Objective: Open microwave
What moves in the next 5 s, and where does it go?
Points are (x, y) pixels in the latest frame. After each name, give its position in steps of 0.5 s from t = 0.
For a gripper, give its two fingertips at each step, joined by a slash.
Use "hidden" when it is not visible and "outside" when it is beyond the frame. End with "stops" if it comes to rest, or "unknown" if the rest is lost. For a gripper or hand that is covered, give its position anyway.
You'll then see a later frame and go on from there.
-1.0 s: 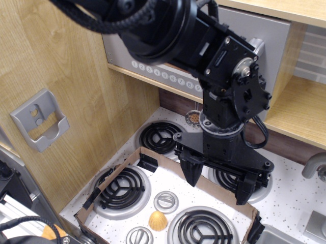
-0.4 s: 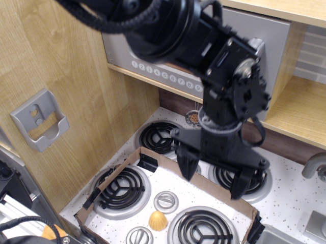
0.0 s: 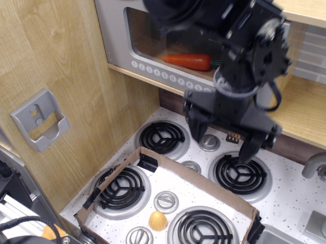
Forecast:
gray microwave door: (188, 51) (188, 51) (188, 51) (188, 51) (188, 51) (185, 54) (180, 60) (171, 67) (162, 73) stops
black robot gripper: (198, 142)/(242, 163) (203, 105)/(246, 122) (208, 84)/(248, 100) (214, 80)/(252, 92) (230, 85)/(251, 91) (223, 93)/(241, 98) (197, 103)/(226, 113) (195, 134)/(245, 147) (222, 178)/(289, 191) (268, 140)/(316, 169) (251, 115)/(282, 146)

